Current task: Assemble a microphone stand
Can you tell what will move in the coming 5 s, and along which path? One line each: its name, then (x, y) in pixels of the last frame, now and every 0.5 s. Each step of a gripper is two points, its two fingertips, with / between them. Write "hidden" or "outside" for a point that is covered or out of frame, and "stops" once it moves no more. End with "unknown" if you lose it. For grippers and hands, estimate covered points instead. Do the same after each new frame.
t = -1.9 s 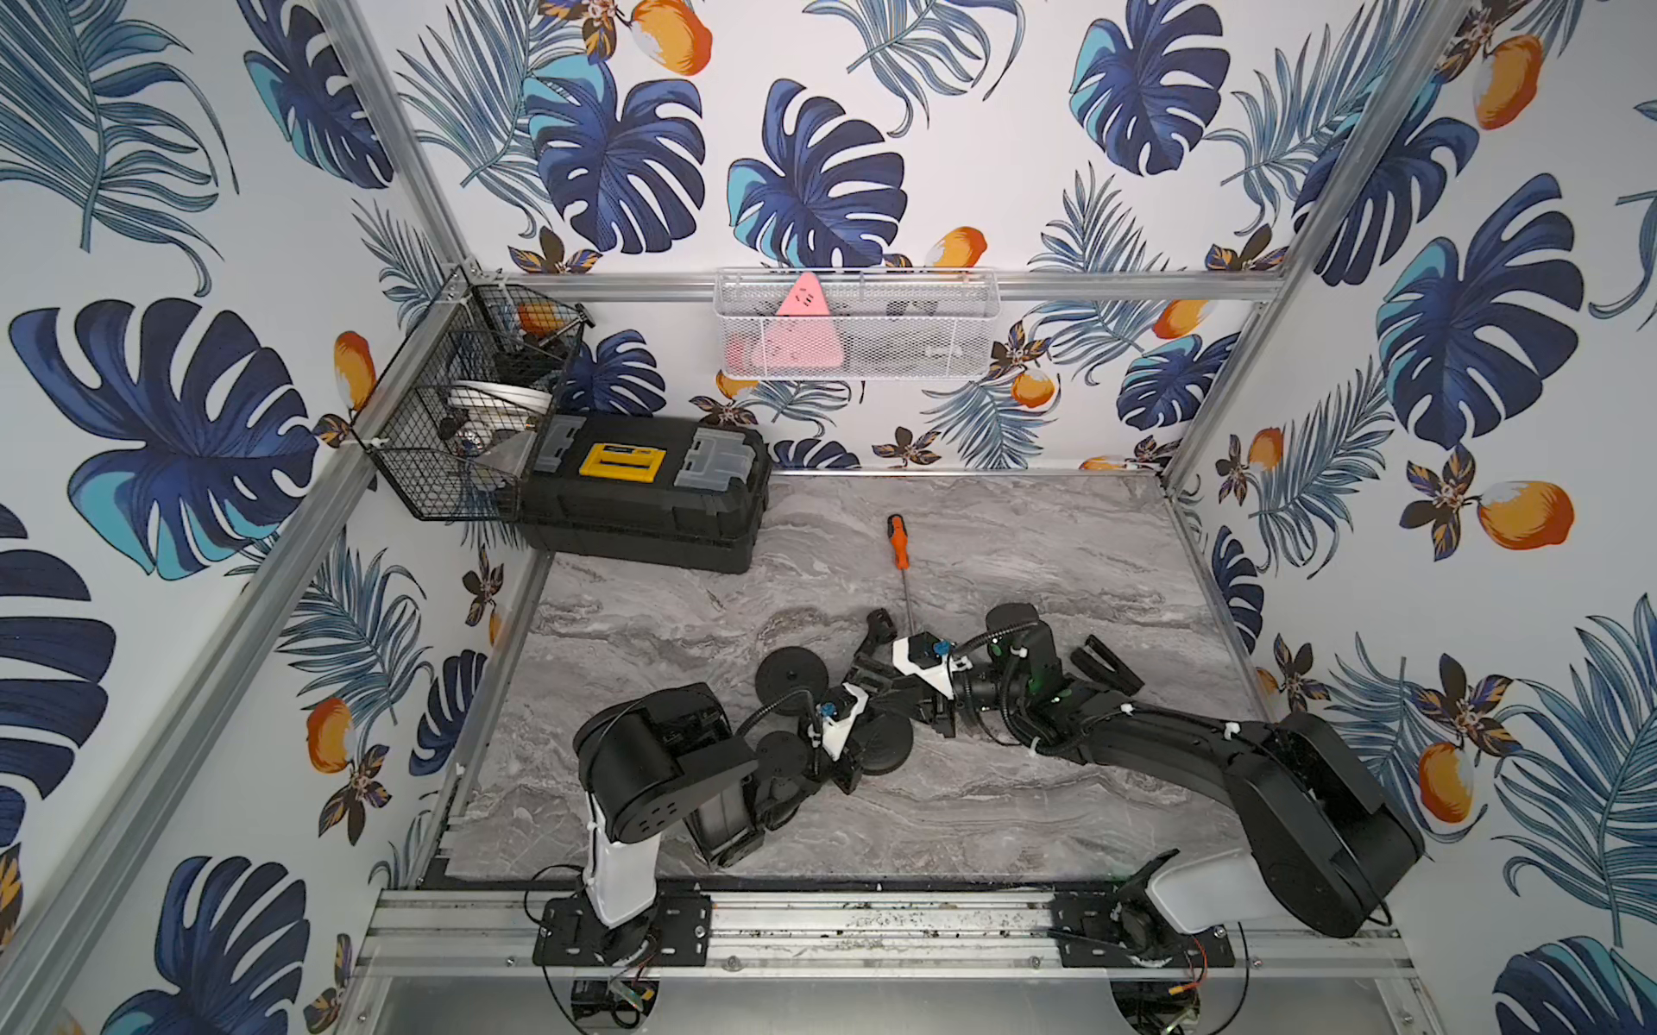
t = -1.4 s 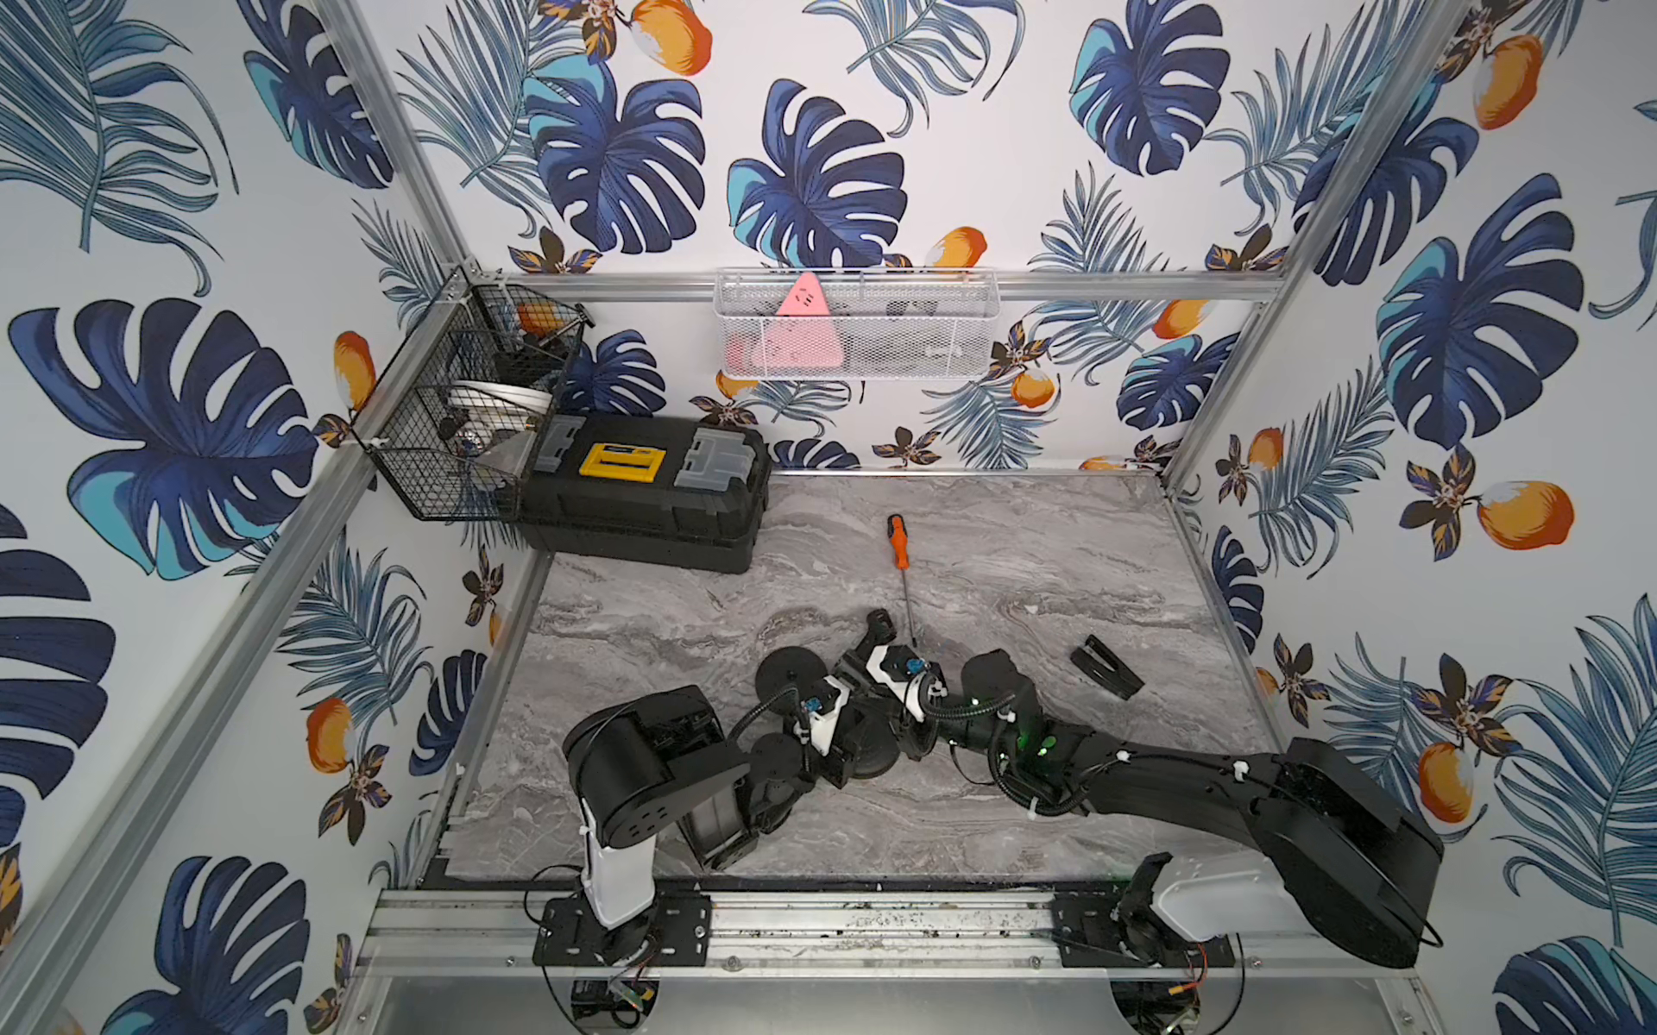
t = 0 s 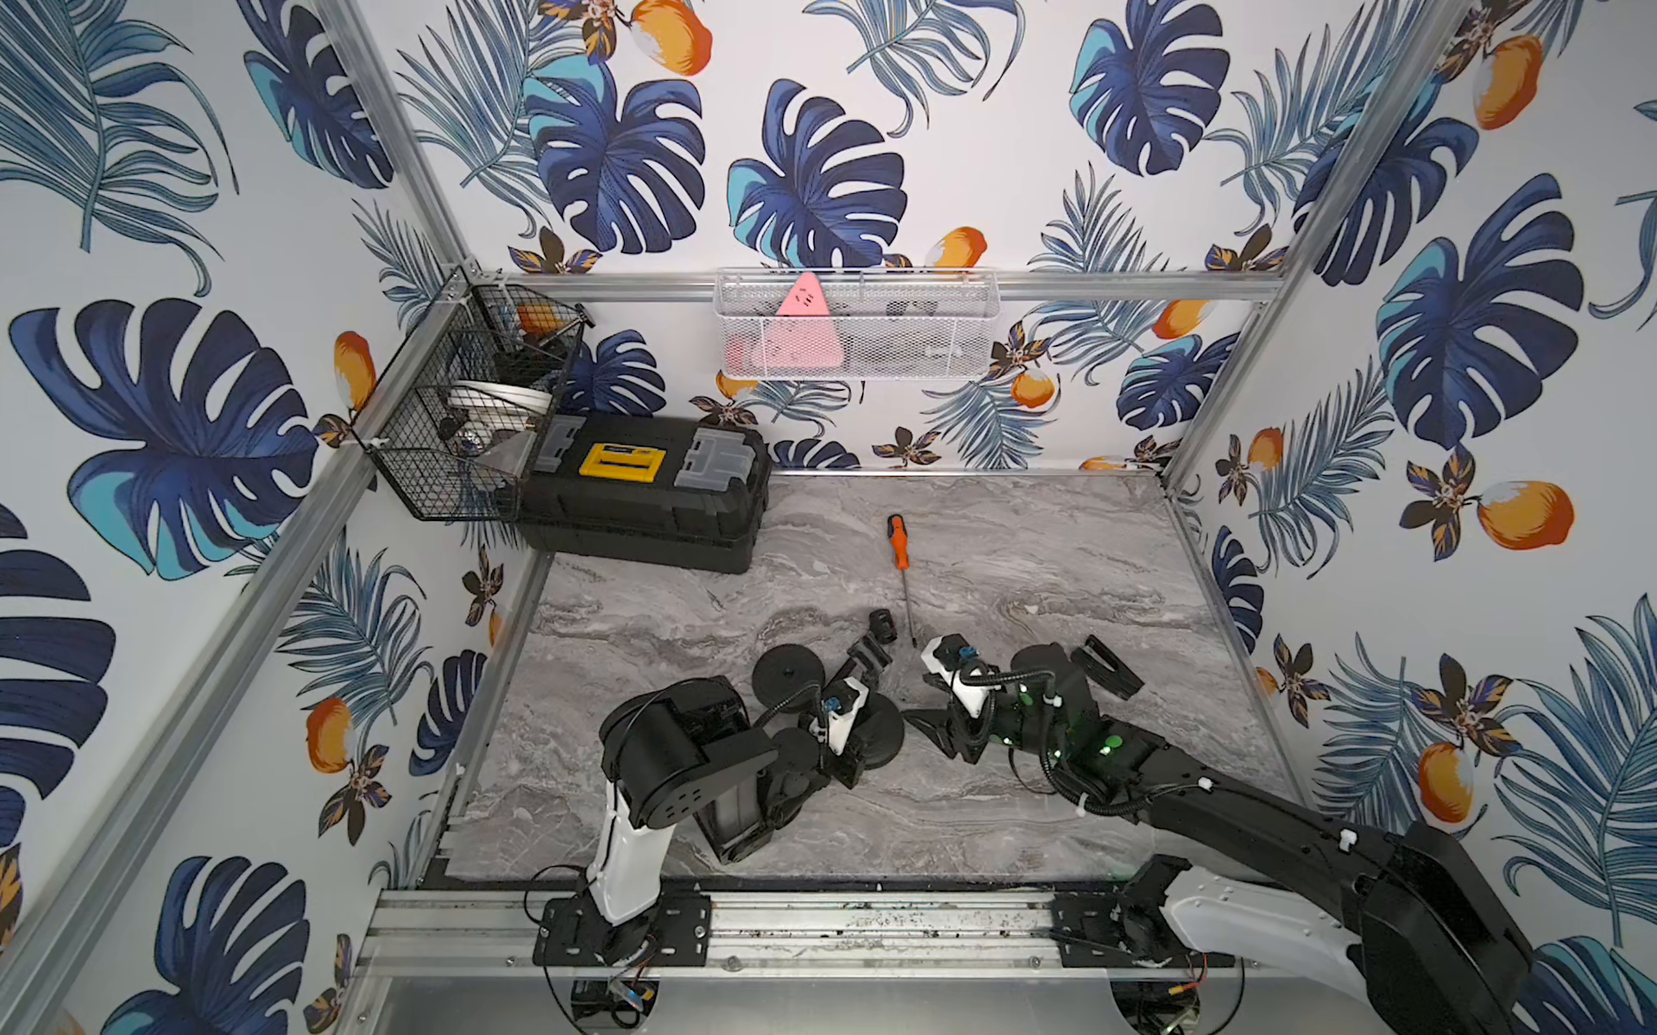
robot's right gripper: (903, 713)/(924, 680) (917, 699)/(932, 668) (908, 701)/(915, 667) (902, 701)/(903, 666) (892, 696)/(890, 664) (886, 687)/(882, 664) (881, 675)/(879, 669) (883, 692)/(881, 680) stops

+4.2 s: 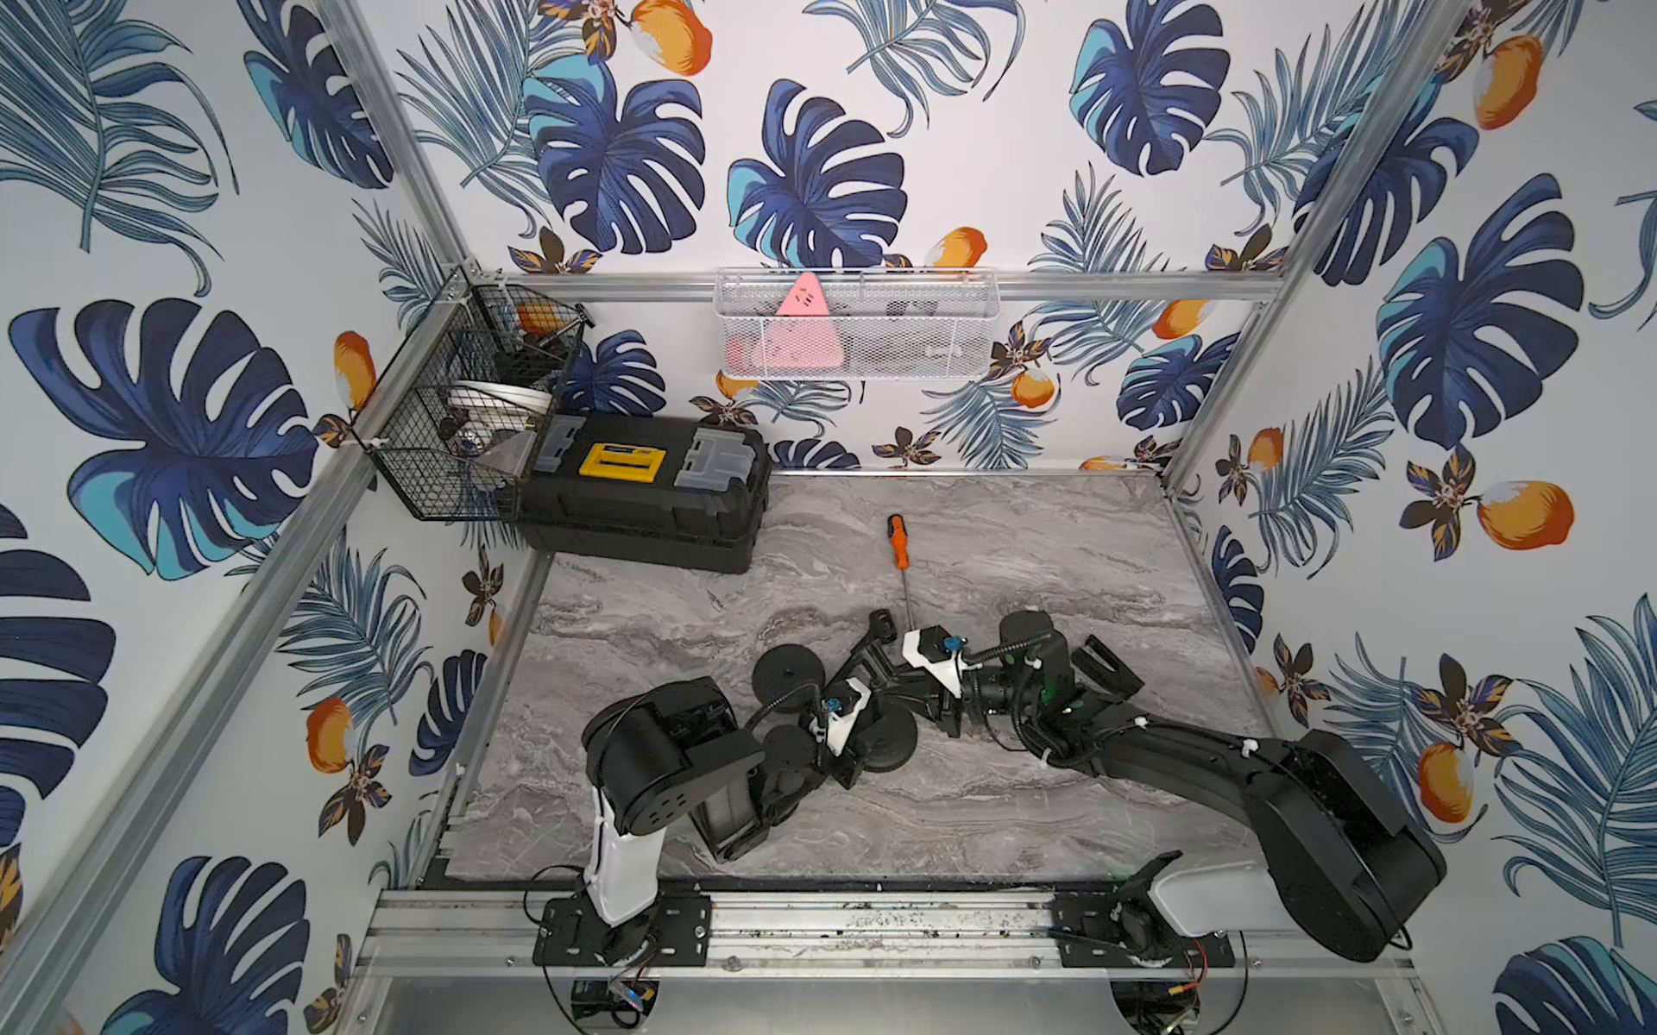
robot's right gripper: (878, 693)/(881, 681) (879, 694)/(886, 684) (873, 687)/(883, 679) (897, 719)/(922, 691) (897, 709)/(902, 677) (884, 698)/(883, 663) stops

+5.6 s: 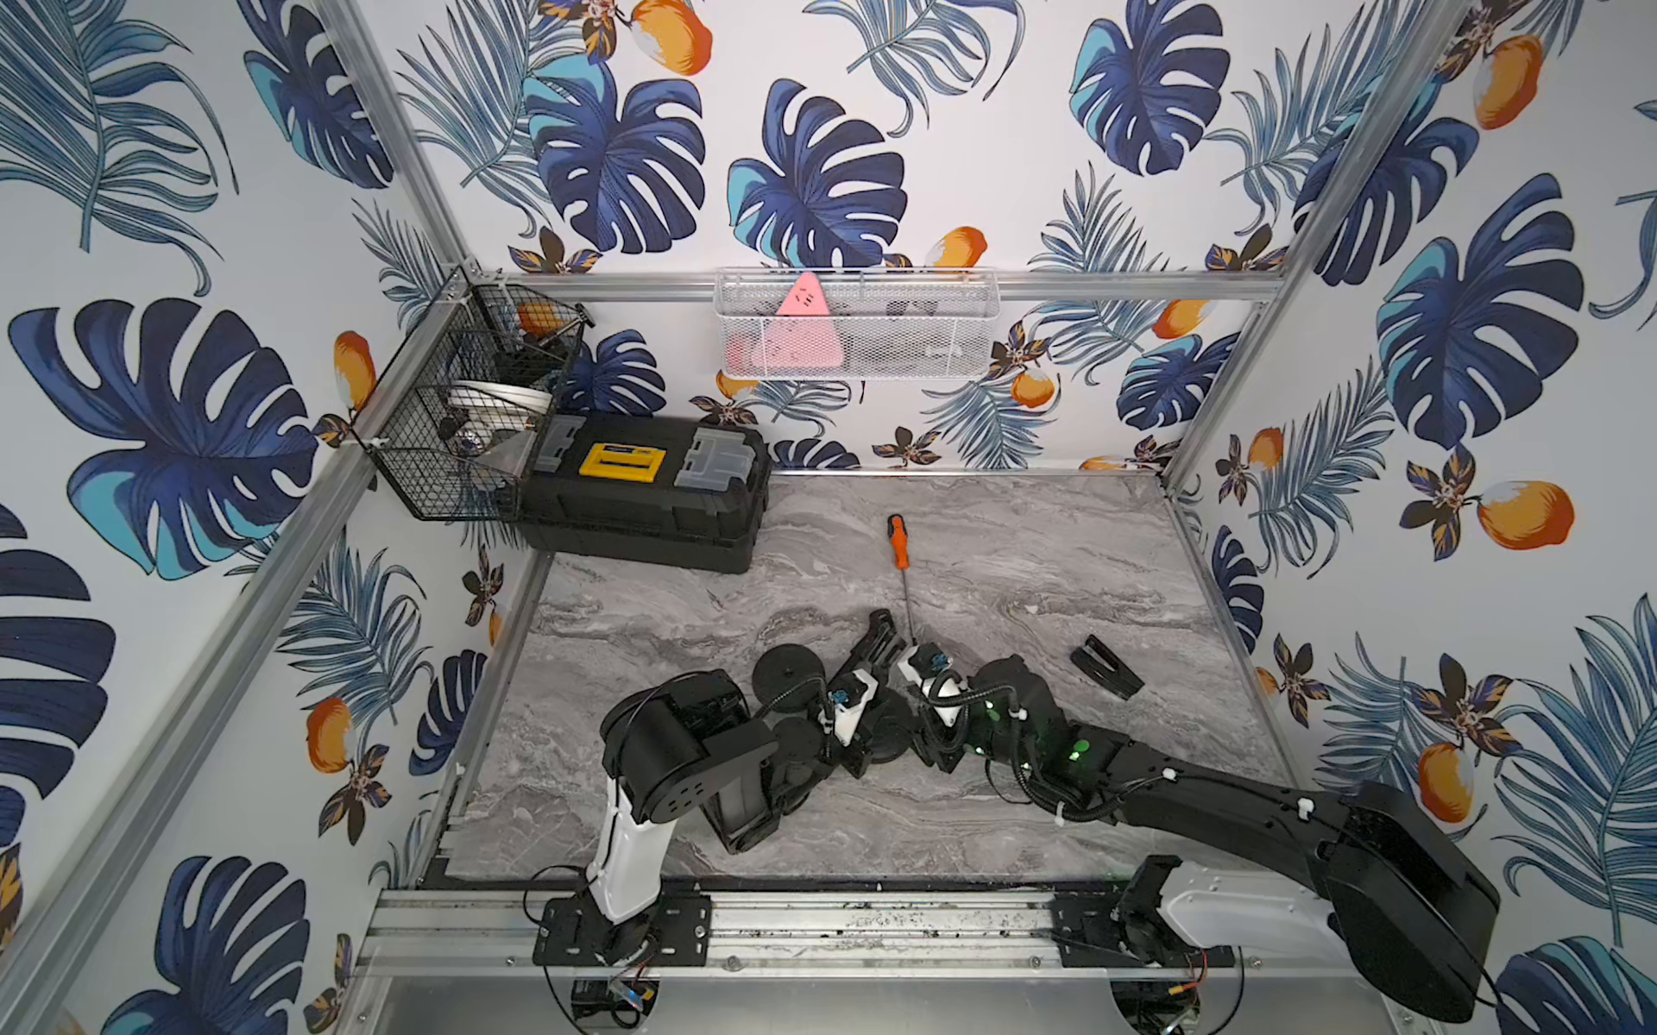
robot's right gripper: (888, 718)/(911, 690) (905, 702)/(910, 670) (890, 692)/(887, 661) (882, 689)/(881, 670) (879, 690)/(878, 681) (866, 699)/(870, 687) (858, 693)/(869, 684) (879, 717)/(902, 690) (894, 695)/(901, 663) (889, 695)/(889, 667) (889, 687)/(888, 676)

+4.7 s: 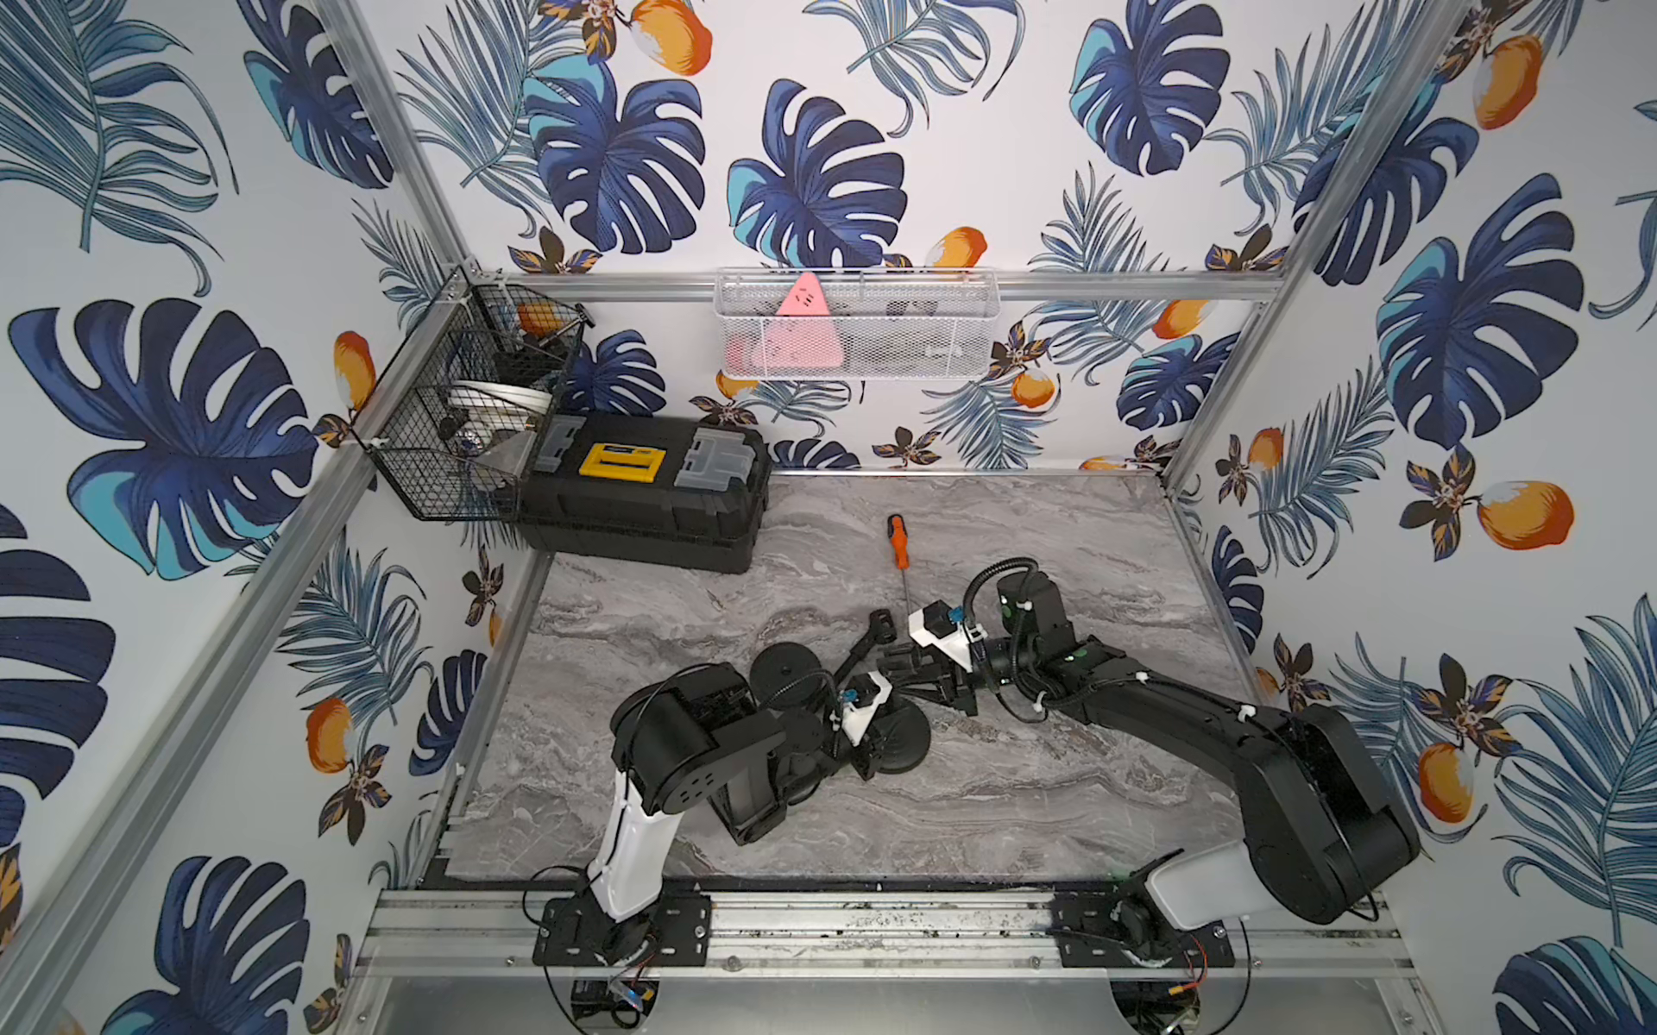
robot's right gripper: (888, 687)/(888, 673) (886, 696)/(886, 683) (879, 694)/(885, 683) (872, 688)/(885, 680) (898, 701)/(928, 668) (906, 689)/(915, 657) (896, 696)/(897, 660) (894, 695)/(894, 662) (890, 688)/(889, 660) (888, 677)/(888, 672) (885, 706)/(886, 693)

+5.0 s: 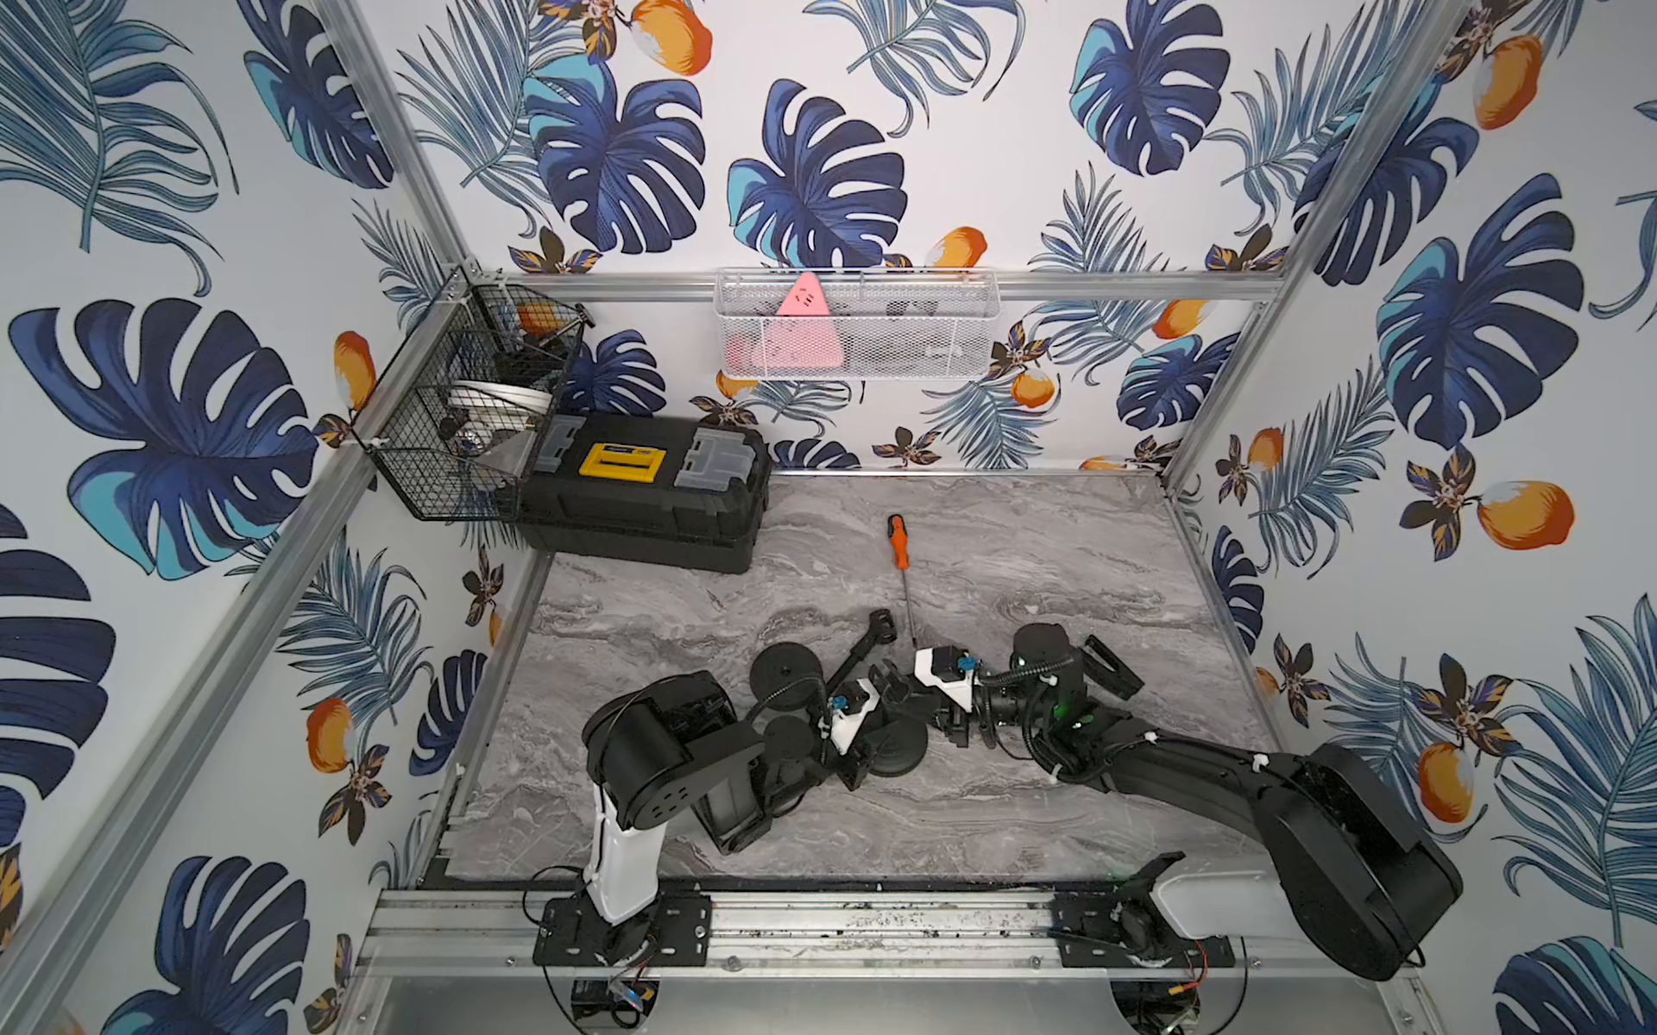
robot's left gripper: (881, 706)/(897, 724) (888, 713)/(899, 727) (888, 710)/(898, 723) (873, 696)/(892, 713) (833, 711)/(859, 729) (805, 719)/(833, 729) (796, 715)/(826, 724) (787, 723)/(818, 731) (794, 722)/(824, 730) (795, 721)/(825, 729) (795, 710)/(830, 717)
robot's right gripper: (885, 706)/(886, 693) (884, 708)/(891, 696) (882, 704)/(899, 690) (884, 745)/(925, 689) (899, 748)/(931, 697) (892, 731)/(920, 692) (876, 717)/(894, 692) (886, 711)/(903, 687) (877, 708)/(892, 683) (873, 694)/(881, 681) (872, 681)/(880, 666)

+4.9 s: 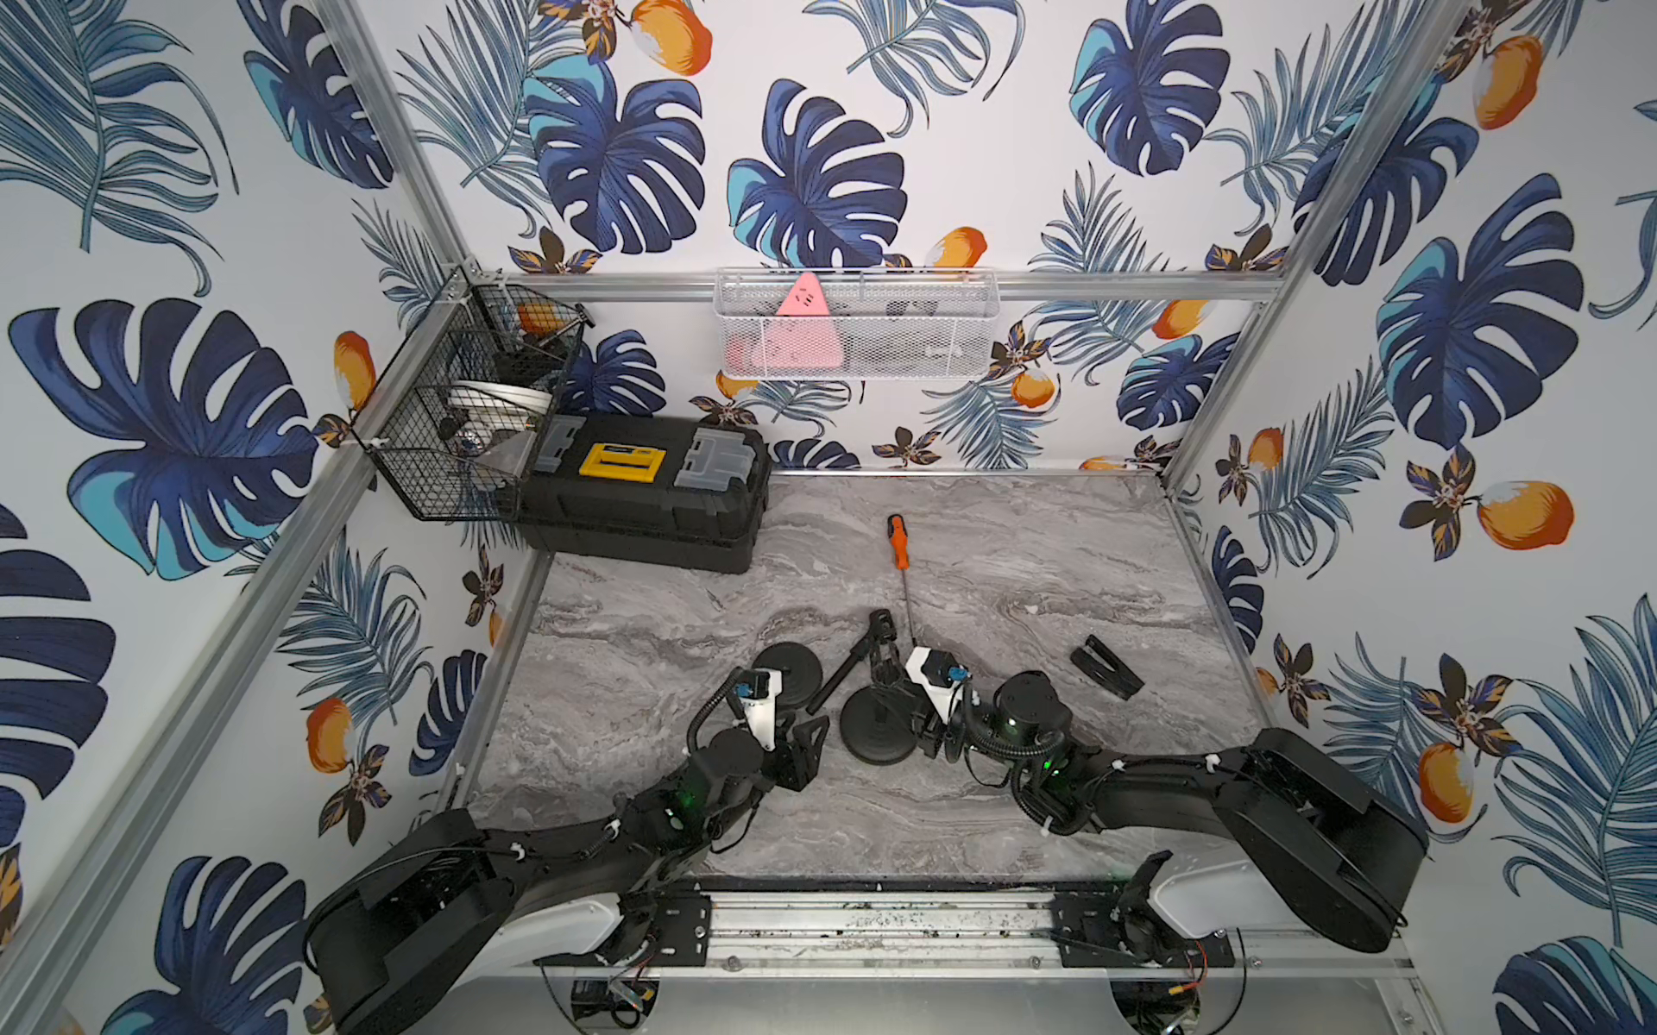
round black stand base: (878, 724) (878, 691) (872, 687) (869, 686) (865, 683) (854, 681) (839, 634) (768, 533) (749, 522) (797, 584) (844, 647)
black rod with microphone clip: (886, 675) (886, 639) (884, 626) (883, 621) (886, 618) (896, 626) (878, 582) (851, 490) (852, 487) (886, 546) (919, 605)
robot's left gripper: (796, 713)/(828, 720) (795, 705)/(834, 705) (828, 700)/(855, 691) (844, 694)/(860, 683) (848, 687)/(854, 682) (843, 683)/(846, 680) (825, 639)/(827, 634) (756, 519)/(764, 515) (727, 506)/(738, 503) (773, 575)/(780, 570) (836, 647)/(842, 643)
robot's right gripper: (872, 686)/(881, 672) (872, 651)/(881, 636) (869, 631)/(878, 617) (864, 634)/(873, 619) (864, 630)/(873, 615) (860, 641)/(892, 592) (886, 666)/(930, 610) (904, 699)/(946, 646) (902, 701)/(944, 653) (918, 659)/(960, 627) (973, 638)/(1026, 630)

